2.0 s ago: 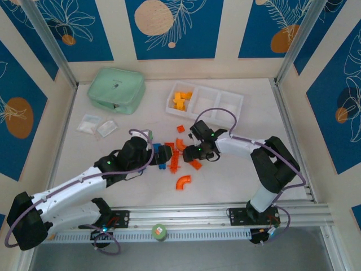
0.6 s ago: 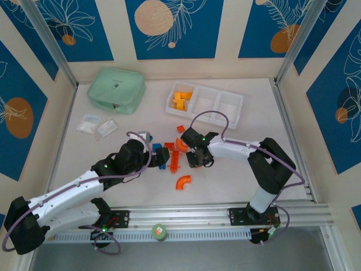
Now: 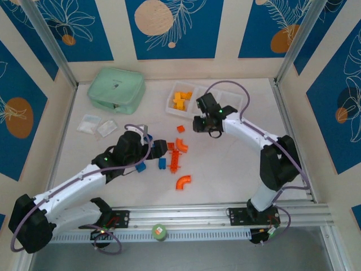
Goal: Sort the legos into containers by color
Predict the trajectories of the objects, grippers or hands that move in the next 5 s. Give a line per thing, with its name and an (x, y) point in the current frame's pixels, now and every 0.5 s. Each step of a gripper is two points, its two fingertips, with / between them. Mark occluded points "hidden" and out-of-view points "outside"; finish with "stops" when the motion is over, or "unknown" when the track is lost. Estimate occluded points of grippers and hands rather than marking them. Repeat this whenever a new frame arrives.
long orange lego chassis: (175, 161) (175, 161) (175, 161) (175, 161) (175, 161) (175, 161) (185, 142) (197, 119) (201, 110) hidden (203, 107)
robot's left gripper: (147, 146)/(165, 144) (148, 139)/(165, 137) (145, 141)/(161, 139) (135, 154)/(152, 153) (134, 159)/(150, 158) (134, 159)/(151, 158) (136, 158)/(152, 157) (144, 151)/(160, 149) (151, 142)/(167, 139) (151, 139)/(166, 137) (143, 149)/(158, 146)
robot's right gripper: (198, 127)/(203, 127) (202, 104)/(210, 104) (193, 117)/(204, 117) (181, 152)/(195, 151) (171, 159)/(184, 160) (172, 160)/(180, 160) (176, 156)/(181, 155) (196, 118)/(201, 118) (198, 99)/(206, 101) (190, 106)/(202, 106) (182, 136)/(195, 133)

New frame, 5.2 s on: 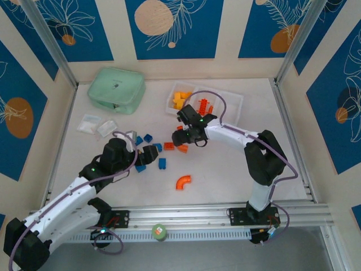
curved orange lego tube: (181, 146) (181, 146) (181, 145) (182, 145) (191, 128) (199, 108) (200, 104) stops
robot's left gripper: (140, 152)/(156, 149) (139, 154)/(154, 150) (139, 154)/(154, 150) (139, 154)/(154, 150) (141, 151)/(157, 147) (149, 143)/(165, 140) (152, 139)/(168, 136) (150, 138)/(165, 135) (142, 154)/(157, 152) (139, 161)/(154, 158) (139, 161)/(154, 159)
robot's right gripper: (178, 141)/(192, 137) (178, 147)/(191, 140) (180, 148)/(187, 143) (181, 147)/(186, 144) (190, 130)/(195, 128) (199, 103)/(205, 103) (197, 100)/(208, 99) (189, 113)/(203, 111) (186, 153)/(200, 150) (185, 181)/(197, 179) (186, 179)/(194, 178)

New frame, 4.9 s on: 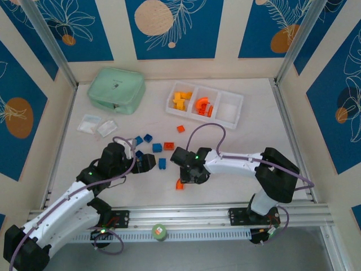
curved orange lego tube: (183, 182) (182, 182) (184, 178) (192, 150) (200, 122) (205, 105) stops
robot's left gripper: (139, 161)/(154, 159) (139, 161)/(155, 159) (140, 161)/(155, 159) (145, 152)/(160, 149) (153, 139)/(168, 136) (155, 137)/(170, 133) (148, 140)/(163, 138) (138, 149)/(154, 146) (134, 153)/(150, 150) stops
robot's right gripper: (187, 179)/(195, 179) (187, 179)/(191, 178) (190, 174)/(192, 174) (203, 132)/(205, 133) (209, 102)/(211, 102) (205, 98)/(215, 100) (192, 119)/(205, 119) (176, 138)/(190, 136) (166, 145)/(181, 142) (163, 143)/(176, 140) (168, 146)/(178, 144)

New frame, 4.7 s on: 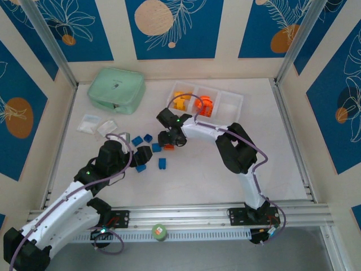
rectangular orange lego brick: (169, 146) (172, 146) hidden (205, 101) (203, 100) hidden (203, 100) stops
robot's left gripper: (133, 153)/(149, 149) (133, 154)/(149, 150) (138, 154)/(154, 150) (148, 145)/(163, 141) (151, 140)/(167, 136) (147, 142)/(162, 138) (138, 152)/(153, 148) (134, 153)/(150, 149) (135, 155)/(151, 150) (138, 154)/(153, 149) (146, 146)/(161, 142)
robot's right gripper: (164, 143)/(176, 141) (169, 146)/(178, 144) (182, 127)/(191, 127) (202, 99)/(211, 99) (199, 94)/(211, 95) (186, 114)/(200, 112) (176, 129)/(191, 128) (175, 128)/(186, 125) (181, 129)/(187, 127) (181, 122)/(186, 121) (204, 99)/(209, 99)

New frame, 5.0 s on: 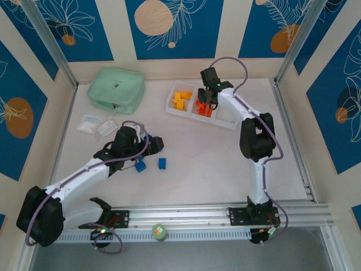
blue lego brick: hidden (157, 147) (157, 147) (157, 147) hidden hidden hidden hidden (225, 114) stops
robot's left gripper: (145, 147)/(161, 142) (148, 144)/(164, 139) (140, 148)/(155, 145) (127, 159)/(143, 154) (125, 163)/(141, 158) (125, 163)/(141, 158) (133, 161)/(148, 156) (147, 151)/(162, 147) (161, 143)/(176, 139) (159, 140)/(174, 138) (141, 153)/(157, 151)
robot's right gripper: (203, 99)/(208, 99) (199, 99)/(211, 99) (178, 121)/(191, 118) (160, 140)/(174, 136) (152, 147)/(166, 142) (156, 148)/(163, 145) (172, 138)/(180, 136) (212, 116)/(220, 118) (223, 106)/(234, 110) (206, 111)/(220, 114) (169, 143)/(184, 139)

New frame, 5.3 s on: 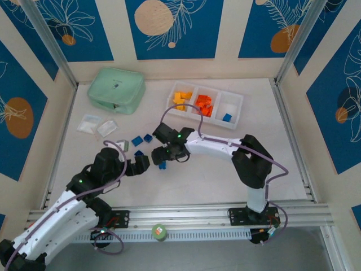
blue lego brick: (162, 164) (162, 164) (162, 164) hidden hidden (228, 109) stops
robot's left gripper: (131, 161)/(148, 159) (127, 164)/(144, 161) (129, 165)/(146, 161) (137, 160)/(154, 157) (151, 145)/(168, 143) (158, 139)/(174, 136) (154, 139)/(169, 137) (132, 151)/(149, 150) (123, 160)/(141, 157) (119, 161)/(137, 158) (118, 159)/(137, 155)
robot's right gripper: (159, 159)/(174, 154) (157, 165)/(169, 161) (161, 163)/(167, 161) (180, 137)/(186, 137) (219, 110)/(225, 111) (225, 104)/(235, 106) (205, 112)/(219, 113) (166, 143)/(181, 140) (148, 145)/(160, 139) (147, 142)/(155, 137) (147, 139)/(151, 136)

